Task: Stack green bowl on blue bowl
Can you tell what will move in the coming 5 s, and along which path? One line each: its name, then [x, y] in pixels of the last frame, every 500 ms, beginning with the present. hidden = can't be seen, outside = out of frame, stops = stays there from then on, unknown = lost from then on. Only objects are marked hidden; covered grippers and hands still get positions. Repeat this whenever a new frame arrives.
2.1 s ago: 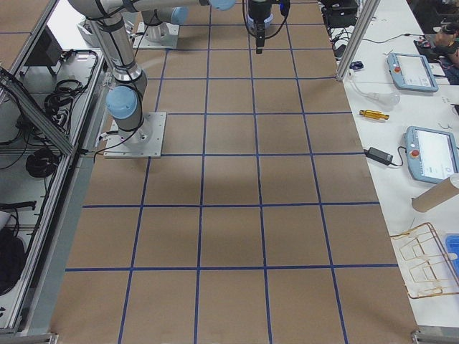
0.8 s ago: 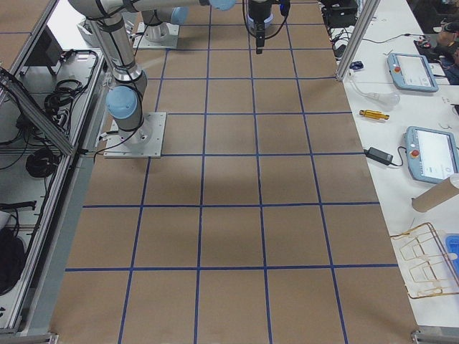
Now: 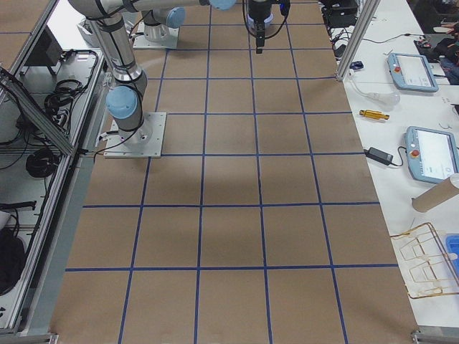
green bowl: hidden hidden hidden hidden [263, 8] [261, 12] [259, 15] stops

